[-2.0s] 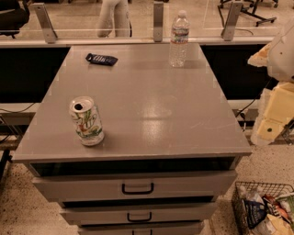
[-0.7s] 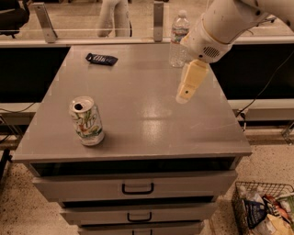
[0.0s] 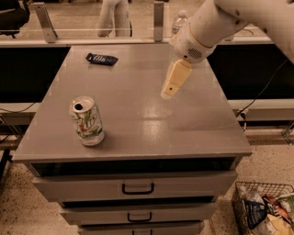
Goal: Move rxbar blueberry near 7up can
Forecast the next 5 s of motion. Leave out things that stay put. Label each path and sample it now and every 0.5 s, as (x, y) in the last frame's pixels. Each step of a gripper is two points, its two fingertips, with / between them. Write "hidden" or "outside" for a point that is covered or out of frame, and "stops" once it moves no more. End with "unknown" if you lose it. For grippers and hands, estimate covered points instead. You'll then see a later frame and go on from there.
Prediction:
robot gripper: (165, 97)/(170, 42) (146, 91)/(155, 43) (126, 85)/(141, 43) (112, 80)/(130, 43) (106, 77)/(125, 44) (100, 74)/(120, 45) (95, 71)/(115, 46) (94, 68)/(103, 55) (96, 66)/(101, 57) (97, 65)/(99, 59) (99, 59)/(102, 54)

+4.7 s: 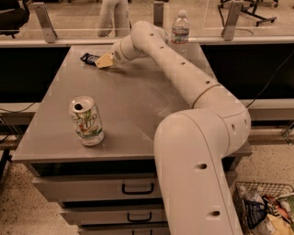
dark blue rxbar wrapper: (96, 61) (99, 53) (104, 47) (110, 44) (114, 47) (127, 57) (140, 67) (143, 85) (141, 100) (138, 114) (132, 120)
robot gripper: (96, 65)/(99, 59) (101, 57)/(104, 51) (107, 51)/(110, 45) (113, 49)/(116, 42) (117, 51)/(120, 44) (132, 61)/(135, 50) (147, 71)/(150, 57) (151, 87)/(152, 72) (151, 101)/(150, 87) (149, 114)/(146, 100) (143, 120)/(139, 105)

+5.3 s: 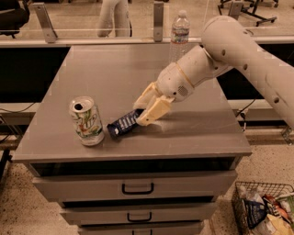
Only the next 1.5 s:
robot gripper: (138, 122)/(135, 107) (132, 122)/(128, 106) (142, 124)/(133, 89) (152, 125)/(139, 73)

